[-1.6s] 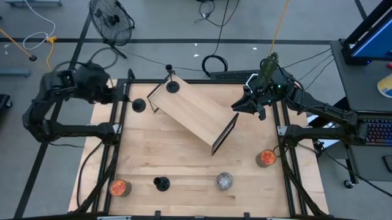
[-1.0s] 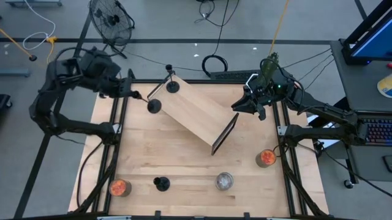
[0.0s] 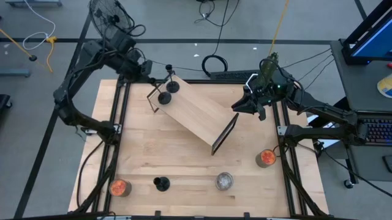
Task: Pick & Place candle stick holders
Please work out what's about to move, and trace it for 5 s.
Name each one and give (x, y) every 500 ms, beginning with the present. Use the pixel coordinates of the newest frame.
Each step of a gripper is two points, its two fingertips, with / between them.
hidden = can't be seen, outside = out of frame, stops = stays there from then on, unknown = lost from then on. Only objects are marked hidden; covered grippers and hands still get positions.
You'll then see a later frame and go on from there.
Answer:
robot's left gripper: (151, 82)/(151, 82) (150, 80)/(150, 80) (149, 80)/(149, 80) (149, 80)/(149, 80) (149, 80)/(150, 79) (150, 77)/(153, 76) (147, 74)/(150, 72) (138, 85)/(140, 85) (141, 109)/(142, 110) (143, 136)/(145, 139) (151, 153)/(153, 156)

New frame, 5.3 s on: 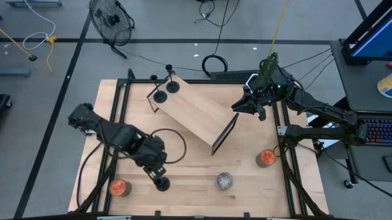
short black candlestick holder: (162, 184) (162, 184) (162, 184) (162, 184) hidden hidden hidden hidden (164, 177) (172, 153) (181, 129)
robot's left gripper: (151, 163)/(154, 167) (151, 164)/(157, 173) (149, 169)/(156, 177) (150, 170)/(158, 179) (148, 170)/(156, 178) (146, 174)/(155, 181) (150, 178)/(155, 183) (153, 179)/(153, 179) (155, 170)/(156, 170) (159, 145)/(160, 145) (166, 124)/(167, 124)
robot's right gripper: (233, 109)/(231, 107) (234, 112)/(232, 110) (236, 104)/(236, 101) (243, 107)/(243, 104) (243, 110)/(243, 108) stops

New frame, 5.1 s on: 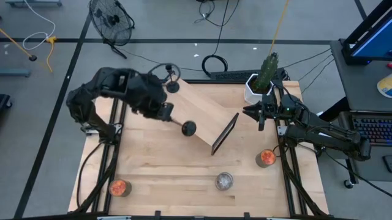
short black candlestick holder: (183, 125) (182, 104) (181, 94) (180, 92) (181, 96) (182, 100) (183, 104) (184, 106) (194, 114) (200, 118) (202, 115)
robot's left gripper: (168, 118)/(169, 118) (169, 94)/(169, 94) (172, 95)/(172, 95) (170, 89)/(170, 89) (172, 94)/(172, 94) (172, 97)/(173, 97) (173, 101)/(174, 101) (174, 102)/(174, 103) (180, 106)/(181, 106) (190, 110)/(190, 111) (190, 110)/(191, 111)
robot's right gripper: (243, 110)/(243, 108) (243, 110)/(243, 108) (243, 110)/(243, 108) (243, 110)/(243, 108) (243, 110)/(243, 108) (235, 110)/(235, 106) (211, 109)/(211, 105) (193, 111)/(192, 100) (187, 111)/(186, 98) (189, 115)/(188, 103) (189, 114)/(188, 107)

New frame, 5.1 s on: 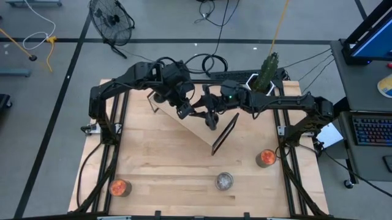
short black candlestick holder: (203, 114) (202, 114) (201, 114) (199, 113) (198, 111) (198, 107) stops
robot's left gripper: (191, 109)/(192, 110) (189, 110)/(190, 111) (189, 108)/(190, 109) (183, 103)/(184, 104) (178, 104)/(180, 107) (175, 91)/(181, 101) (177, 96)/(185, 106) (185, 94)/(191, 105) (192, 93)/(197, 103) (195, 88)/(200, 99) (197, 92)/(199, 96)
robot's right gripper: (189, 113)/(188, 108) (189, 111)/(189, 111) (189, 111)/(189, 110) (189, 110)/(189, 110) (188, 108)/(188, 108) (187, 102)/(187, 102) (188, 100)/(188, 100) (188, 104)/(188, 103) stops

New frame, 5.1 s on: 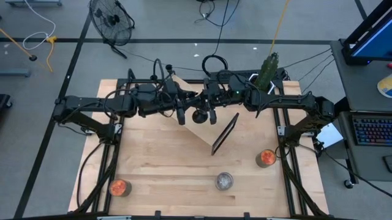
short black candlestick holder: (195, 108) (188, 104) (182, 100) (182, 101) (178, 96) (176, 93) stops
robot's left gripper: (197, 92)/(199, 96) (195, 89)/(197, 93) (187, 84)/(190, 88) (185, 85)/(188, 88) (180, 81)/(183, 84) (177, 77)/(181, 80) (175, 76)/(180, 79) (175, 76)/(180, 79) (172, 75)/(180, 79) (171, 69)/(179, 74) (162, 61)/(171, 67)
robot's right gripper: (187, 104)/(187, 103) (188, 108)/(188, 104) (189, 110)/(188, 104) (193, 110)/(193, 104) (196, 113)/(196, 107) stops

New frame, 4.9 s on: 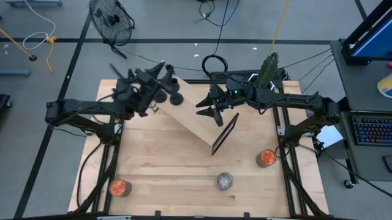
robot's left gripper: (165, 62)/(173, 66) (154, 83)/(163, 89) (150, 117)/(156, 124) (160, 136)/(165, 143) (163, 131)/(169, 138) (177, 141)/(180, 148) (181, 140)/(183, 148) stops
robot's right gripper: (196, 113)/(196, 107) (207, 116)/(206, 110) (235, 138)/(234, 134) (256, 147)/(255, 145) (264, 147)/(264, 147) (264, 146)/(264, 146) (266, 147)/(266, 147) (276, 145)/(277, 144) (274, 145)/(279, 140) (272, 149)/(276, 144) (269, 152)/(273, 146)

